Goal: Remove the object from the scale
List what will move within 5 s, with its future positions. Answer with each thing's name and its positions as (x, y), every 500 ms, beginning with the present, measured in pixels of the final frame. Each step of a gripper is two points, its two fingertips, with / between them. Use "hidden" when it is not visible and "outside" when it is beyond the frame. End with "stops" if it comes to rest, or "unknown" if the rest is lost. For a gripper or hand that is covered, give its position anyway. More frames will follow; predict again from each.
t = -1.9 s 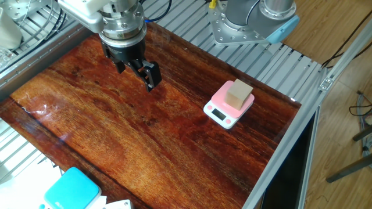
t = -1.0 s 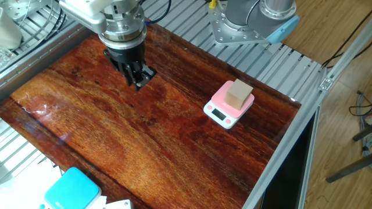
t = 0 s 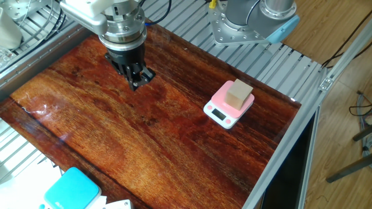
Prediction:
gripper: (135, 87)/(135, 87) (136, 89)/(136, 88) (143, 95)/(143, 94) (147, 97)/(146, 97) (148, 95)/(148, 95) (157, 94)/(157, 93) (177, 90)/(177, 90) (192, 95)/(183, 90) (209, 88)/(196, 83) (237, 86)/(221, 79) (253, 88)/(231, 81)

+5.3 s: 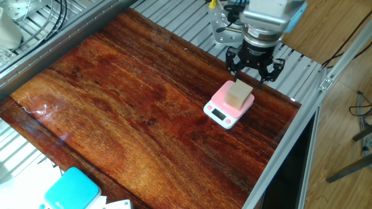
wooden cube: (239, 95) (239, 95) (239, 95) (239, 95) (239, 95) (239, 95) (239, 95) (238, 96) (235, 95) (228, 91) (219, 89)
gripper: (260, 86)/(238, 80) (258, 87)/(236, 82) (253, 80)/(233, 73) (255, 85)/(235, 76) (257, 89)/(232, 79) (253, 92)/(229, 82) (252, 95)/(229, 86) (242, 97)/(235, 94) (238, 94)/(238, 94) (228, 87)/(227, 87) (222, 85)/(222, 85)

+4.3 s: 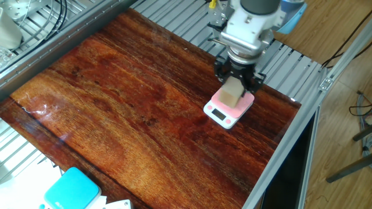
wooden cube: (232, 92) (222, 90) (213, 88) (200, 89) (181, 90) (166, 94) (151, 99) (144, 98) (141, 101) (139, 103) (139, 104)
gripper: (233, 90)/(232, 90) (227, 86)/(226, 86) (219, 86)/(218, 86) (195, 88)/(195, 87) (183, 89)/(183, 88) (170, 91)/(169, 91) (151, 97)/(151, 97) (146, 96)/(145, 96) (141, 99)/(141, 99) (139, 101)/(139, 101) (139, 103)/(139, 102)

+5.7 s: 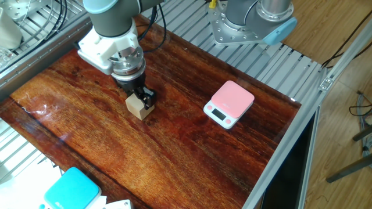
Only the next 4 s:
gripper: (143, 106)/(137, 101) (145, 106)/(134, 100) (147, 106)/(132, 99) (148, 105)/(131, 97) (148, 103)/(131, 95) (144, 87)/(140, 85) (141, 83)/(140, 82) (136, 81)/(136, 81) (138, 62)/(137, 62)

